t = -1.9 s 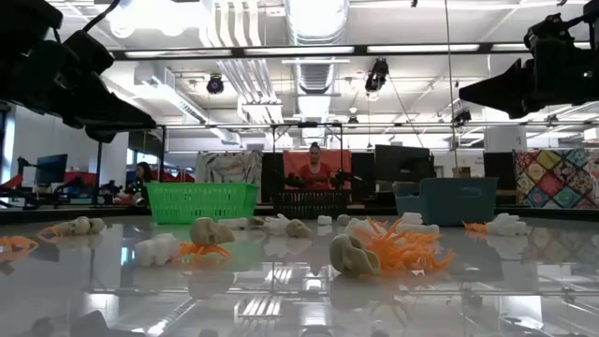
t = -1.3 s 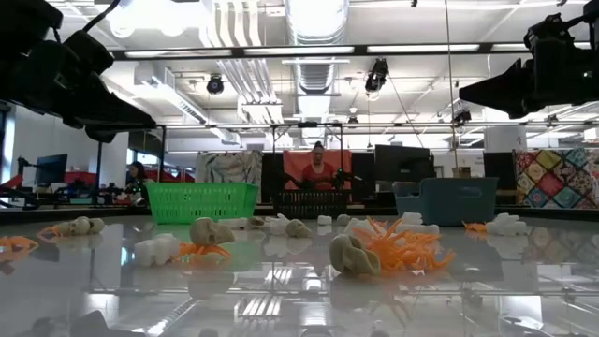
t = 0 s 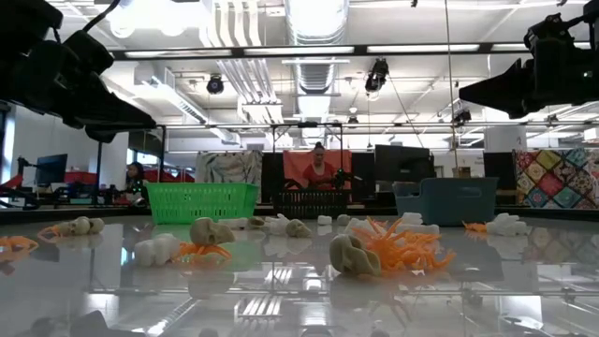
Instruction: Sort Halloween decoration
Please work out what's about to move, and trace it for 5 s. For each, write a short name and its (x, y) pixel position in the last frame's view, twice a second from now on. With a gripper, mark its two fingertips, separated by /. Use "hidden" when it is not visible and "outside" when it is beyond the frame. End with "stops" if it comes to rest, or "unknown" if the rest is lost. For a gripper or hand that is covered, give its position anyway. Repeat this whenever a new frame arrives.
robot's left gripper: (153, 126)/(150, 123) (153, 126)/(150, 123) (155, 121)/(152, 117) (166, 23)/(163, 13) (185, 37)/(182, 26) (186, 20)/(183, 10) (187, 23)/(184, 14) stops
robot's right gripper: (458, 108)/(457, 109) (458, 108)/(457, 109) (458, 108)/(457, 109) (455, 73)/(454, 79) (453, 69)/(451, 76) (440, 78)/(441, 85) (438, 97)/(443, 103) (455, 121)/(462, 126) (488, 125)/(489, 128) (500, 168)/(494, 169) (474, 178)/(468, 179)

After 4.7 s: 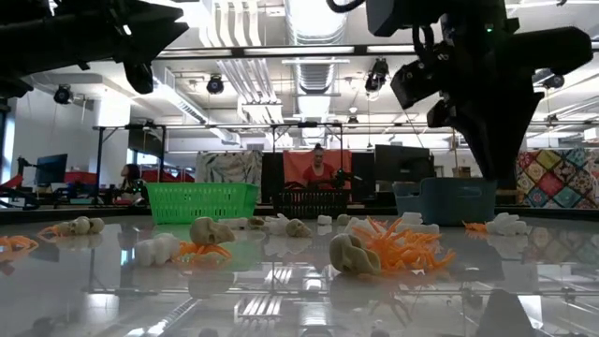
white ghost toy: (411, 220) (411, 220) (411, 220) (411, 220) (411, 220) (411, 220) (411, 220) (410, 220) (405, 221) (401, 221) (396, 219)
robot's right gripper: (503, 177)/(496, 178) (434, 175)/(429, 176) (406, 177)/(396, 178) (401, 189)/(394, 189) (401, 190)/(397, 190) (409, 192)/(396, 191) (414, 210)/(400, 207) (415, 223)/(404, 219) (407, 220)/(404, 219) (401, 212)/(401, 212) (393, 202)/(396, 203)

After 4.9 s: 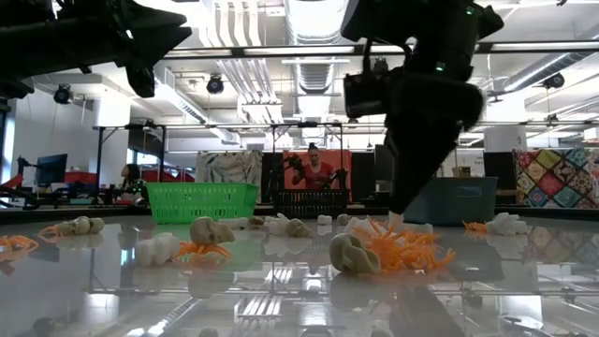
white ghost toy: (396, 219) (394, 221) (394, 221) (394, 221) (389, 222) (391, 223) (363, 202) (331, 167) (393, 147) hidden hidden
robot's right gripper: (396, 207)/(395, 207) (389, 193)/(413, 198) (385, 195)/(412, 201) (376, 219)/(404, 223) (378, 228)/(397, 230) (385, 229)/(390, 229) (368, 210)/(371, 211) (314, 162)/(316, 162) (412, 145)/(414, 144) (424, 161)/(426, 161) (433, 194)/(435, 194)

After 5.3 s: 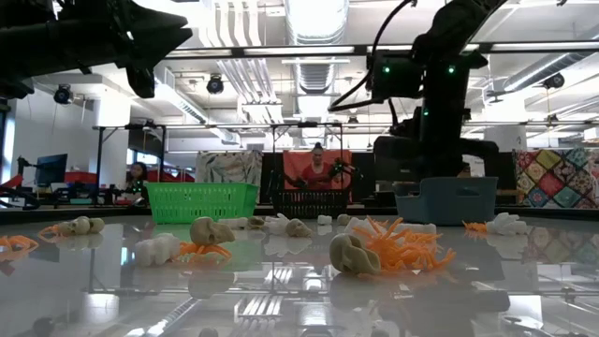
robot's left gripper: (191, 31)/(189, 23) (191, 29)/(188, 20) (194, 12)/(191, 1) (228, 34)/(226, 21) (134, 111)/(136, 103) (108, 156)/(110, 153) (102, 169)/(106, 167) (110, 175)/(115, 175) (111, 191)/(117, 192) (101, 214)/(105, 219) (101, 218)/(106, 224)
robot's right gripper: (428, 201)/(431, 200) (412, 191)/(429, 190) (396, 132)/(407, 135) (387, 89)/(390, 100) (373, 49)/(377, 66) (372, 61)/(376, 76) (370, 78)/(373, 91) (375, 55)/(373, 72) (373, 49)/(371, 67) stops

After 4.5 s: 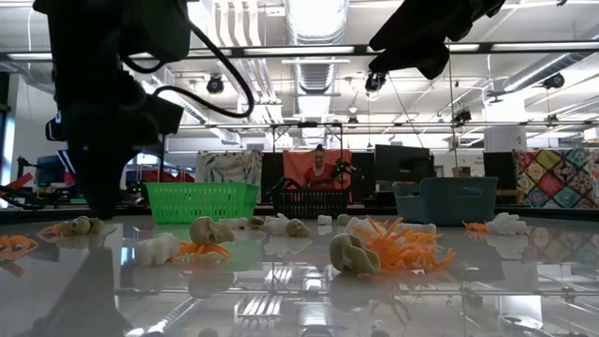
beige toy skull: (95, 226) (95, 226) (95, 226) (108, 215) (130, 196) (151, 178) (196, 124) (231, 89) (209, 154) (205, 163) (201, 172)
robot's left gripper: (101, 214)/(105, 219) (101, 218)/(106, 224) (100, 225)/(104, 231) (100, 225)/(104, 231) (103, 226)/(105, 230) (153, 183)/(155, 184) (225, 81)/(226, 75) (244, 90)/(246, 88) (204, 168)/(206, 169) (197, 179)/(198, 179) (200, 178)/(202, 178)
robot's right gripper: (373, 49)/(371, 67) (372, 48)/(371, 67) (372, 48)/(371, 67) (372, 47)/(371, 66) (372, 47)/(371, 66) (356, 31)/(354, 50) (309, 55)/(310, 69) (279, 47)/(285, 60) (281, 55)/(287, 66) (292, 69)/(298, 74) (305, 71)/(312, 75)

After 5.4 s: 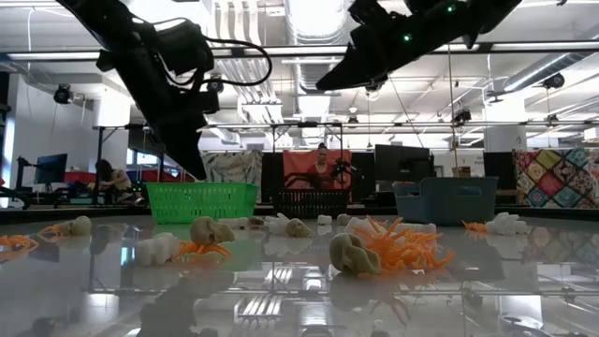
robot's left gripper: (201, 178)/(203, 178) (232, 133)/(235, 131) (241, 43)/(241, 35) (231, 32)/(229, 22) (232, 30)/(230, 21) (234, 31)/(233, 25) (236, 25)/(235, 18) (236, 25)/(235, 18) (242, 28)/(241, 22) stops
robot's right gripper: (320, 86)/(325, 87) (337, 90)/(344, 99) (358, 86)/(368, 101) (430, 133)/(438, 137) (523, 127)/(518, 135) outside outside outside outside outside outside/(579, 211)

